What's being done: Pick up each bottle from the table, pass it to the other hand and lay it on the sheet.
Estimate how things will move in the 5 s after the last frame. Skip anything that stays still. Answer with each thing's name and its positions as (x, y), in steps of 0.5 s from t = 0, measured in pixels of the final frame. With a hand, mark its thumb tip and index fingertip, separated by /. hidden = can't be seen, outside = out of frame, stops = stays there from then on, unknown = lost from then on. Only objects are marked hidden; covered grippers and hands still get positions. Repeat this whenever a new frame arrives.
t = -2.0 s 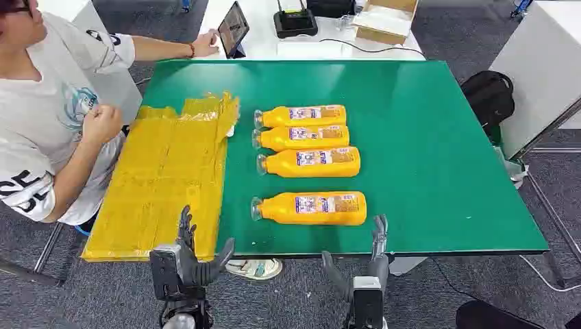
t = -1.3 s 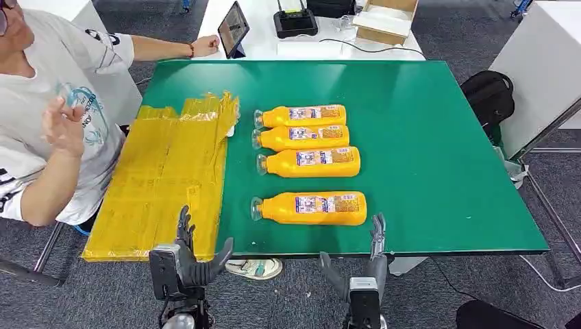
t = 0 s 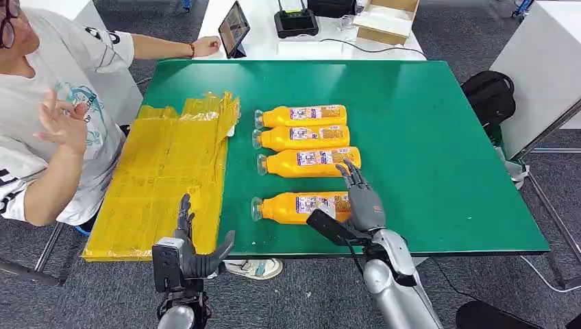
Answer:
orange detergent bottle: (310, 208) (310, 208) (310, 208) (310, 204) (311, 198) (303, 187) (298, 168) (288, 181) (242, 215) (238, 217) (235, 217)
orange detergent bottle: (309, 163) (309, 163) (309, 163) (309, 163) (309, 163) (309, 163) (309, 163) (309, 163) (309, 163) (311, 163) (317, 173)
left robot hand: (232, 231)/(187, 195) (234, 232)/(191, 195) (236, 231)/(193, 194) (239, 231)/(198, 194) (243, 231)/(203, 194) (244, 231)/(205, 192) (247, 228)/(209, 186) (258, 227)/(225, 179) (268, 231)/(239, 177) stops
right robot hand: (313, 221)/(337, 165) (311, 219)/(320, 178) (315, 222)/(314, 177) (322, 224)/(314, 178) (324, 221)/(312, 182) (315, 213)/(312, 173) (302, 200)/(320, 156) (291, 217)/(310, 170) (255, 256)/(261, 202) (251, 259)/(256, 205) (245, 262)/(254, 205)
human hand on the left: (84, 105)/(74, 108) (50, 59)/(48, 46) (73, 72)/(82, 68) (30, 21)/(55, 4) (38, 32)/(66, 19) (28, 36)/(57, 22) (25, 37)/(52, 21) (39, 66)/(61, 53) (91, 119)/(102, 107) (222, 143)/(231, 149) (244, 140)/(254, 154)

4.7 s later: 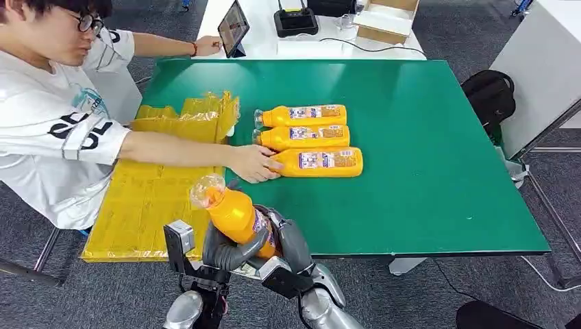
orange detergent bottle: (236, 217) (234, 216) (233, 215) (223, 206) (211, 196) (173, 172) (163, 176) (162, 188) (163, 191) stops
orange detergent bottle: (312, 163) (321, 181) (329, 198) (336, 213) stops
left robot hand: (266, 230)/(237, 180) (264, 227)/(239, 181) (263, 223)/(240, 183) (251, 210)/(229, 175) (235, 197)/(212, 164) (201, 169)/(156, 162) (188, 180)/(159, 165) (183, 203)/(180, 170) (184, 209)/(186, 167) (188, 210)/(189, 162) (203, 208)/(201, 159)
right robot hand: (249, 261)/(254, 206) (243, 262)/(254, 204) (237, 263)/(254, 202) (233, 255)/(252, 191) (249, 238)/(251, 180) (271, 227)/(270, 165) (279, 226)/(280, 159) (285, 229)/(287, 154) (284, 230)/(285, 156) (281, 232)/(280, 158) (281, 231)/(277, 161)
human hand on the left: (274, 153)/(282, 166) (224, 131)/(234, 146) (173, 110)/(186, 125) (110, 95)/(123, 104) (91, 104)/(97, 106) (94, 105)/(99, 107) stops
second person's hand: outside outside outside outside (574, 292)/(556, 287) (555, 289)/(532, 278) (533, 288)/(510, 278) (513, 287)/(491, 280) (528, 291)/(503, 281) (552, 295)/(523, 283) (561, 286)/(537, 289)

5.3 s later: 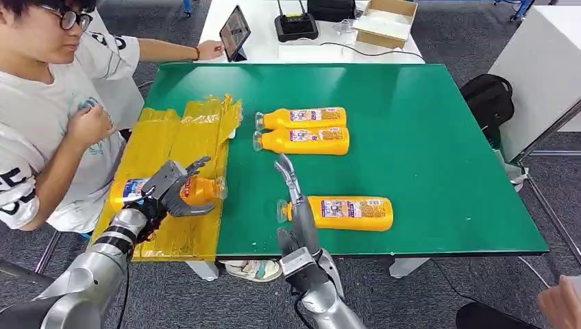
orange detergent bottle: (166, 192) (166, 192) (159, 130) (167, 105) stops
orange detergent bottle: (336, 213) (336, 213) (336, 213) (336, 213) (336, 213) (334, 206) (331, 197) (322, 194) (306, 185) (313, 152) (306, 164)
orange detergent bottle: (301, 138) (301, 138) (301, 138) (301, 138) (301, 138) (301, 138) (301, 139) (300, 140) (300, 142) (303, 145) (307, 163)
left robot hand: (214, 206)/(210, 158) (154, 158)/(91, 131) (158, 168)/(94, 146) (167, 179)/(105, 155) (177, 185)/(119, 159) (192, 195)/(141, 167) (198, 200)/(150, 172) (200, 198)/(154, 171) (203, 201)/(159, 174) (222, 210)/(183, 177) (245, 226)/(218, 169)
right robot hand: (281, 230)/(276, 163) (248, 239)/(263, 176) (304, 232)/(316, 187) (324, 231)/(339, 191) (330, 229)/(344, 192) (350, 225)/(361, 180) (353, 220)/(359, 177) (347, 217)/(346, 182) (332, 213)/(337, 178) (327, 193)/(352, 150) (322, 206)/(346, 161)
human hand on the left: (95, 107)/(101, 108) (123, 172)/(134, 166) (108, 126)/(130, 134) (130, 104)/(145, 101) (130, 110)/(150, 104) (137, 103)/(152, 99) (184, 95)/(196, 96) (275, 121)/(284, 136) (276, 124)/(282, 138) (271, 133)/(275, 147) (271, 155)/(274, 170)
second person's hand: (565, 279)/(544, 293) outside outside outside outside (571, 317)/(554, 310) (570, 316)/(550, 309) (567, 318)/(547, 307) outside outside outside

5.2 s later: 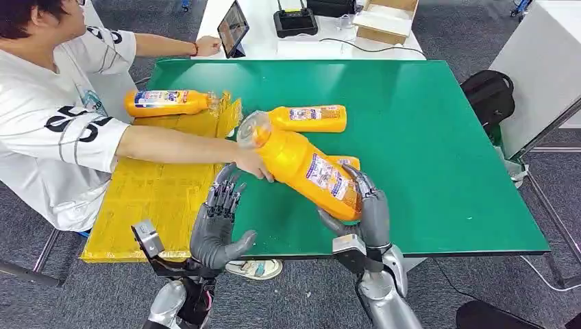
orange detergent bottle: (303, 168) (273, 192) (242, 216) (235, 224) (237, 224) (239, 223) (222, 204) (176, 158) (140, 135) (146, 162) (159, 186)
orange detergent bottle: (309, 170) (312, 188) (315, 205) stops
left robot hand: (254, 233)/(232, 165) (260, 236)/(240, 171) (267, 238)/(248, 177) (258, 237)/(245, 177) (259, 235)/(247, 179) (265, 235)/(251, 188) (250, 211)/(234, 178) (203, 155)/(179, 142) (167, 138)/(126, 129) (167, 177)/(163, 137) (176, 202)/(178, 165)
right robot hand: (320, 211)/(343, 165) (294, 233)/(309, 184) (268, 255)/(275, 203) (260, 260)/(264, 210) (259, 259)/(263, 211) (259, 259)/(263, 210) (253, 261)/(258, 206) (244, 260)/(248, 197) (264, 242)/(258, 177) (284, 234)/(279, 162) (286, 234)/(280, 161)
human hand on the left: (271, 164)/(274, 179) (280, 176)/(283, 187) (289, 189)/(292, 195) (137, 108)/(146, 108) (84, 86)/(94, 88) (96, 97)/(104, 99) (108, 107)/(114, 108) stops
second person's hand: outside outside outside outside outside outside outside outside (531, 284)/(505, 270) (512, 286)/(488, 274) (505, 290)/(482, 281)

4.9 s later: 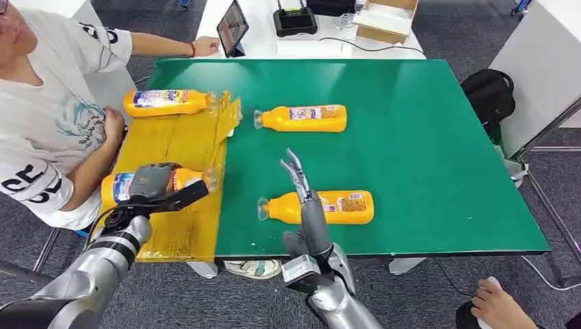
orange detergent bottle: (159, 186) (161, 187) (164, 186) (164, 186) (164, 186) (165, 186) (167, 143) (168, 117) stops
orange detergent bottle: (317, 207) (317, 207) (317, 207) (317, 207) (317, 207) (317, 207) (316, 204) (316, 200) stops
left robot hand: (175, 202)/(178, 164) (177, 204)/(181, 165) (193, 203)/(186, 157) (202, 172)/(191, 147) (179, 157)/(136, 130) (153, 167)/(95, 149) (168, 175)/(109, 149) (181, 179)/(126, 150) (192, 184)/(142, 155) (202, 189)/(158, 159) (206, 190)/(165, 161)
right robot hand: (287, 234)/(281, 161) (282, 234)/(276, 164) (281, 235)/(274, 167) (269, 242)/(268, 174) (243, 247)/(262, 180) (281, 228)/(294, 169) (311, 218)/(322, 172) (318, 216)/(325, 176) (324, 214)/(324, 176) (329, 211)/(323, 177) (330, 212)/(325, 179)
human hand on the left: (106, 109)/(113, 110) (107, 110)/(114, 111) (110, 109)/(117, 112) (110, 110)/(117, 112) (106, 109)/(114, 112) (121, 175)/(133, 166) (127, 137)/(143, 146) (120, 114)/(135, 123) (110, 111)/(121, 117) (100, 107)/(107, 111) (98, 108)/(104, 111)
second person's hand: (501, 290)/(479, 281) (523, 290)/(491, 281) (539, 285)/(505, 277) (566, 299)/(530, 286) (572, 314)/(557, 305) (579, 318)/(570, 309) (579, 321)/(568, 312) (578, 321)/(561, 311) (577, 320)/(554, 310) (576, 318)/(547, 308) (578, 318)/(563, 308)

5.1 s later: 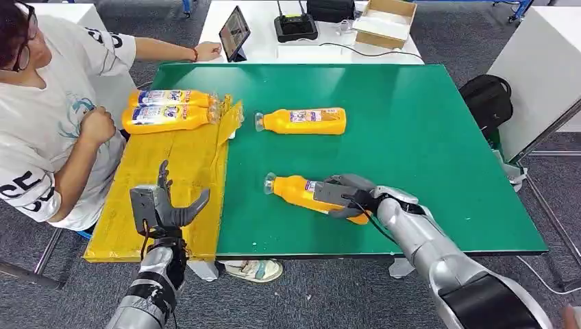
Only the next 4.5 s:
orange detergent bottle: (320, 197) (290, 172) (339, 138) (297, 172) (251, 196) (239, 203) (236, 204) (235, 204) (233, 199) (231, 192)
orange detergent bottle: (300, 118) (300, 118) (300, 118) (300, 118) (304, 129) (316, 171) (327, 208) stops
left robot hand: (207, 190)/(166, 161) (212, 194)/(170, 164) (229, 188)/(190, 150) (258, 204)/(232, 150) (270, 213)/(247, 157) (269, 217)/(254, 170) (264, 215)/(257, 181) (263, 213)/(253, 183) (262, 207)/(250, 175) (260, 200)/(246, 169)
right robot hand: (330, 213)/(325, 180) (306, 204)/(309, 164) (338, 175)/(365, 138) (304, 209)/(323, 167) (267, 231)/(280, 188) (254, 240)/(264, 194) (250, 241)/(258, 193) (246, 246)/(255, 190) (241, 252)/(257, 187) (238, 251)/(257, 185)
human hand on the left: (98, 108)/(104, 112) (98, 107)/(104, 110) (98, 107)/(104, 110) (93, 69)/(103, 67) (262, 121)/(278, 122) (277, 164)/(285, 176) (264, 176)/(274, 186) (159, 121)/(169, 122) (15, 67)/(20, 49) (2, 62)/(6, 37)

